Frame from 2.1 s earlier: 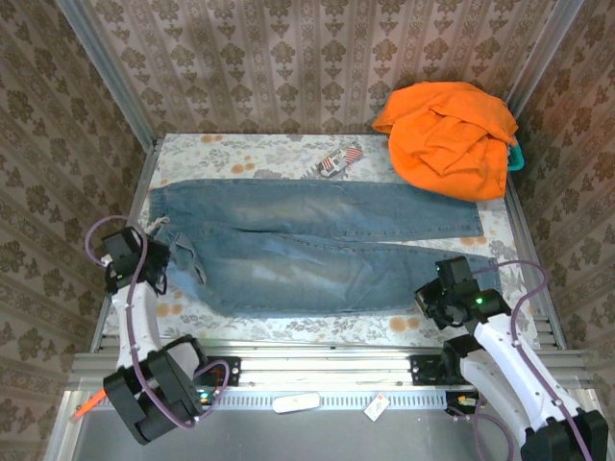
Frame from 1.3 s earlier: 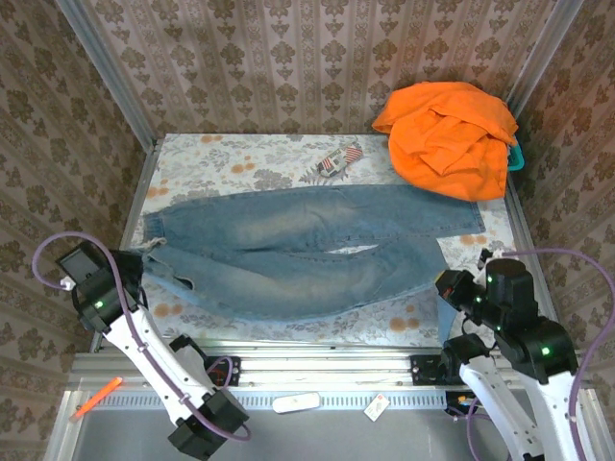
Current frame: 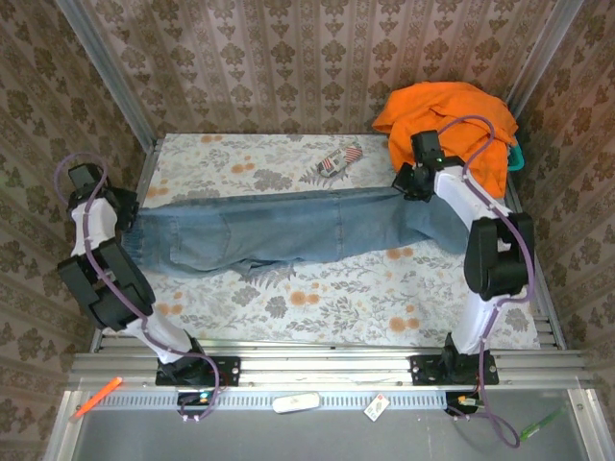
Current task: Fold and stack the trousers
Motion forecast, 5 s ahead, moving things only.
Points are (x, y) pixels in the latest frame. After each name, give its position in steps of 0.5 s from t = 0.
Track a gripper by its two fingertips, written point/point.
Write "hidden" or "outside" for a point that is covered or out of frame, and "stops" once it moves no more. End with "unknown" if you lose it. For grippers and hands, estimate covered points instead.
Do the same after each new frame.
blue denim trousers: (293, 230) (296, 222) (296, 222) (295, 223) (294, 223) (294, 224) (293, 226) (292, 228) (289, 231) (284, 235) (281, 236)
robot's left gripper: (133, 210)/(133, 209) (133, 203)/(144, 178) (175, 245)/(186, 231) (202, 264)/(206, 260) (205, 265)/(205, 265) (203, 267)/(203, 267) (203, 268)/(204, 268) (201, 267)/(201, 267) (191, 277)/(191, 277) (196, 254)/(208, 241) (241, 262)/(255, 250)
robot's right gripper: (406, 187)/(406, 187) (391, 175)/(402, 180) (316, 219)/(326, 218) (288, 247)/(302, 243) (295, 238)/(296, 238) (273, 254)/(286, 248) (286, 242)/(288, 241) (284, 235)/(284, 235) (283, 258)/(291, 254) (291, 250)/(302, 247) (362, 224)/(375, 226)

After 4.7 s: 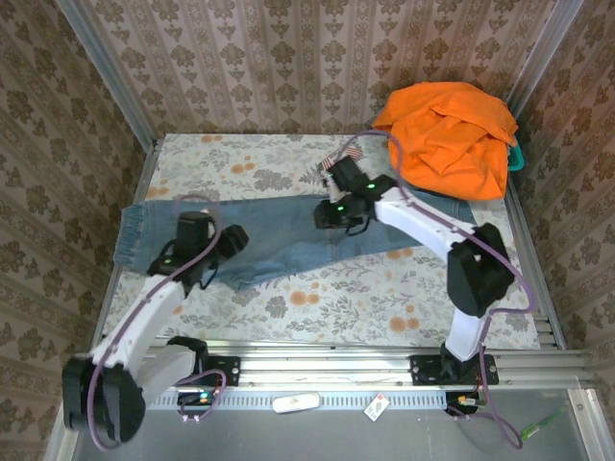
robot's left gripper: (226, 244)/(241, 235) (236, 263)/(252, 248) (210, 272)/(225, 250) (196, 254)/(209, 232) (233, 249)/(252, 234) (235, 250)/(254, 235) (235, 250)/(254, 236) (239, 253)/(257, 239) (239, 253)/(258, 239) (242, 234)/(261, 220) (220, 233)/(230, 215)
robot's right gripper: (318, 223)/(331, 222) (373, 231)/(385, 235) (383, 244)/(395, 249) (419, 236)/(434, 245) (448, 253)/(461, 265) (450, 252)/(451, 252) (456, 193)/(457, 193) (456, 227)/(470, 234) (458, 209)/(476, 219) (368, 219)/(369, 219) (376, 235)/(376, 235)

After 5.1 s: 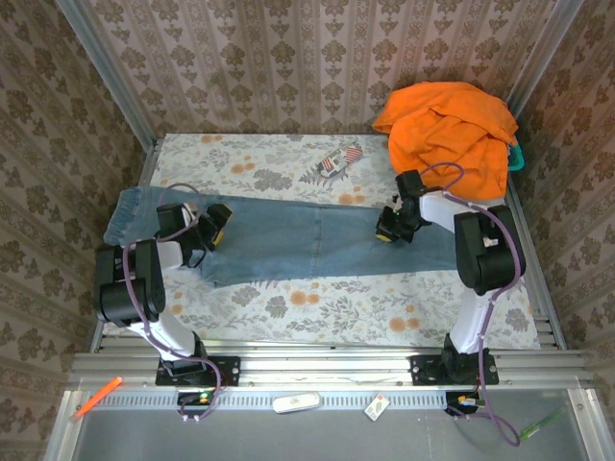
blue denim trousers: (275, 238) (268, 237) (262, 236) (260, 235) (262, 235) (263, 235) (306, 235) (281, 236) (270, 237) (266, 237) (262, 236)
robot's left gripper: (221, 231)/(231, 213) (260, 229)/(281, 218) (262, 240)/(281, 228) (242, 239)/(261, 226) (239, 242)/(259, 229) (241, 239)/(262, 227) (253, 243)/(276, 233) (245, 254)/(270, 244) (221, 254)/(247, 241) stops
robot's right gripper: (380, 235)/(381, 236) (424, 210)/(438, 217) (434, 222)/(453, 231) (424, 236)/(444, 245) (424, 249)/(438, 255) (443, 245)/(443, 245) (487, 212)/(487, 213) (396, 206)/(397, 206) (315, 209)/(316, 210) (273, 208)/(274, 208) (266, 211)/(284, 217)

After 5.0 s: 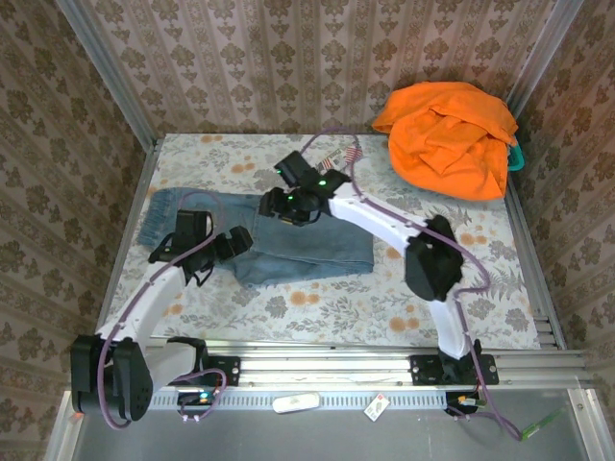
blue denim trousers: (262, 236) (262, 236) (262, 236) (262, 236) (309, 239) (337, 236) (334, 239) (324, 245) (315, 250) stops
robot's left gripper: (219, 254)/(247, 240) (232, 239)/(261, 230) (246, 239)/(269, 233) (245, 241)/(268, 235) (243, 228)/(270, 220) (206, 233)/(235, 221) (227, 244)/(236, 241) (244, 278)/(267, 271) (209, 275)/(233, 258) (206, 260)/(231, 242) (278, 237)/(293, 232)
robot's right gripper: (265, 211)/(283, 217) (371, 227)/(391, 235) (361, 242)/(379, 249) (369, 246)/(369, 246) (418, 230)/(418, 231) (446, 223)/(446, 223) (435, 207)/(435, 207) (345, 201)/(345, 201) (272, 263)/(272, 262) (265, 270)/(282, 265) (359, 255)/(359, 256)

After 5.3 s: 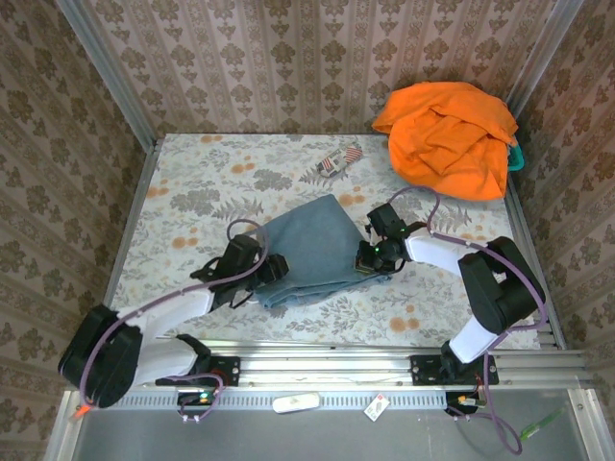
blue denim trousers: (313, 253) (312, 253) (306, 255) (287, 256) (248, 249) (240, 240) (224, 224) (210, 191) (206, 171) (206, 163) (207, 159)
robot's left gripper: (271, 271)/(284, 265) (264, 258)/(282, 253) (295, 277)/(315, 278) (268, 274)/(287, 270) (218, 252)/(236, 243) (238, 279)/(272, 276) (214, 261)/(239, 249) (200, 222)/(220, 209) (194, 196)/(215, 186) (200, 191)/(220, 178) (201, 192)/(221, 175)
robot's right gripper: (360, 266)/(360, 267) (365, 251)/(368, 252) (379, 251)/(392, 256) (352, 273)/(359, 275) (310, 256)/(318, 257) (350, 244)/(362, 248) (353, 243)/(365, 247) (357, 239)/(369, 243) (366, 231)/(377, 236) (373, 229)/(385, 234) (382, 229)/(395, 234)

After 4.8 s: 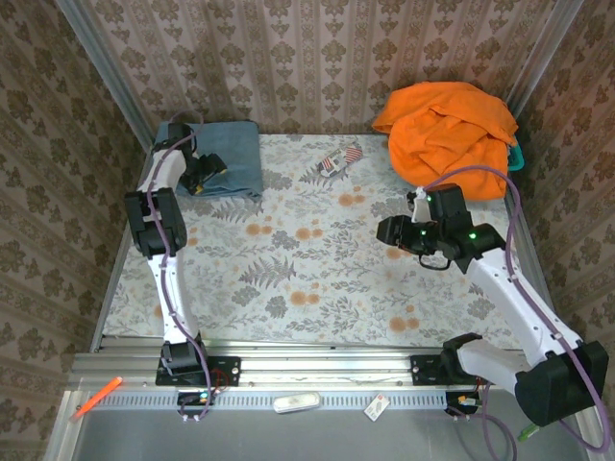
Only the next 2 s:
robot's left gripper: (203, 187)/(221, 172) (197, 186)/(221, 169) (208, 227)/(236, 218) (187, 239)/(221, 231) (177, 236)/(211, 231)
robot's right gripper: (378, 232)/(390, 237) (388, 216)/(403, 222) (399, 216)/(415, 221) (409, 228)/(444, 231) (415, 224)/(449, 224)

